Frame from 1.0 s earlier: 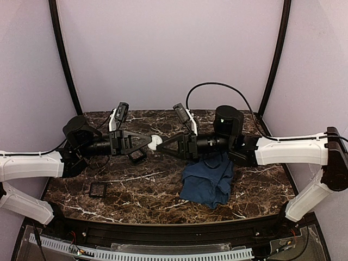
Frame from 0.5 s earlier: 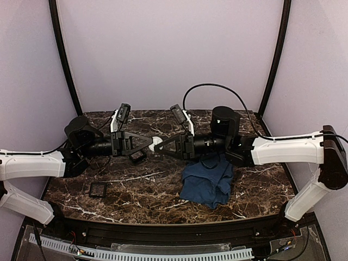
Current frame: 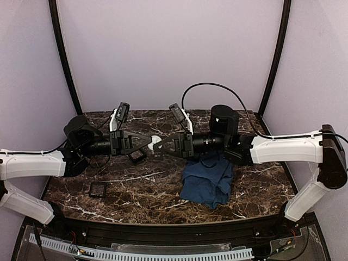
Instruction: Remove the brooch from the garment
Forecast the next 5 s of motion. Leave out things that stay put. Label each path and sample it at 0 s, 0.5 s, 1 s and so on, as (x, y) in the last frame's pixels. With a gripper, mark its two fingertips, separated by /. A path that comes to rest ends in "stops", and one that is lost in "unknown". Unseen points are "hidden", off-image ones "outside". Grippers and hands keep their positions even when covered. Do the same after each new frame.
round white-backed brooch: (155, 143) (154, 141) (155, 145) (157, 149) (158, 152) (156, 154) (151, 154) (146, 155) (123, 166) (94, 186) (93, 190)
left gripper: (152, 139)/(152, 141) (151, 138)/(151, 140) (152, 141)/(152, 143) (154, 145)/(154, 147) (155, 148)/(155, 150) (154, 149)/(154, 152) (149, 150)/(149, 153) (144, 151)/(144, 154) (123, 163)/(122, 166) (96, 184)/(94, 186) (94, 188)/(91, 190)
right gripper: (153, 146)/(153, 148) (152, 144)/(152, 146) (153, 146)/(153, 149) (155, 151)/(155, 153) (156, 154)/(156, 156) (160, 151)/(160, 154) (167, 143)/(167, 146) (174, 135)/(174, 138) (197, 126)/(199, 131) (230, 122)/(236, 133) (235, 125)/(240, 135)

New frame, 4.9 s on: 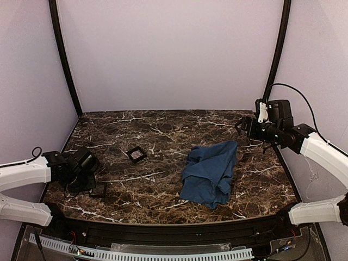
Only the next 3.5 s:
left gripper: (94, 188)/(91, 190) (96, 188)/(92, 190) (101, 186)/(96, 188) (109, 170)/(109, 177) (103, 142)/(105, 150) (81, 139)/(83, 146) (78, 144)/(81, 151) (78, 146)/(82, 154)
right gripper: (235, 125)/(240, 135) (235, 125)/(240, 135) (235, 125)/(240, 135) (234, 125)/(239, 135) (246, 122)/(249, 133) (259, 126)/(259, 138) (262, 140)/(259, 154) (264, 142)/(260, 156)

